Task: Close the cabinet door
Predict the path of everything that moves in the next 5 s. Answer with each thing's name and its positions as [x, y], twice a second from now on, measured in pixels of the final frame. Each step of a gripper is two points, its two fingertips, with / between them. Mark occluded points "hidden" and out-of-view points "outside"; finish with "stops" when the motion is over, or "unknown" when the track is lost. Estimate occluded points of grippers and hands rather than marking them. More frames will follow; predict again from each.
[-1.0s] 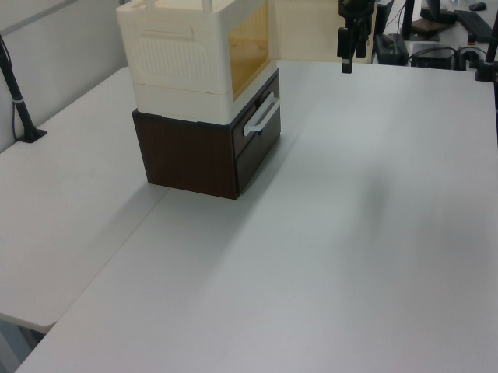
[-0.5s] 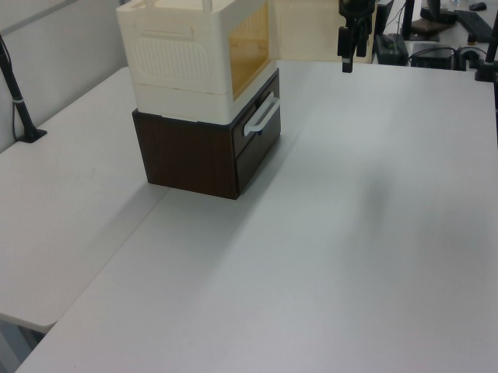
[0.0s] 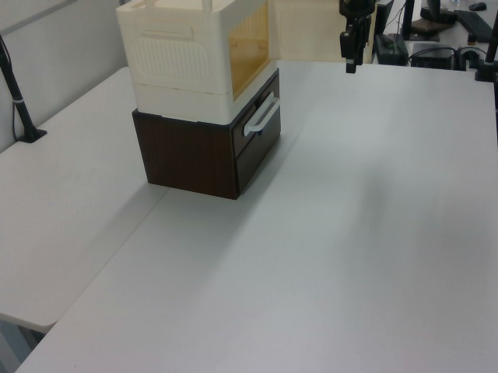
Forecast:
cream cabinet door with orange handle: [324, 30] [324, 30] [324, 30] [324, 30] [324, 30] [318, 32] [283, 46] [257, 48] [251, 48] stops
gripper: [358, 63]/[351, 72] [355, 62]/[355, 62] [347, 20]/[347, 20] outside outside [332, 5]/[332, 5] [301, 23]/[301, 23] [286, 27]/[286, 27] [304, 45]/[304, 45] [352, 50]/[352, 50] [368, 57]/[368, 57]

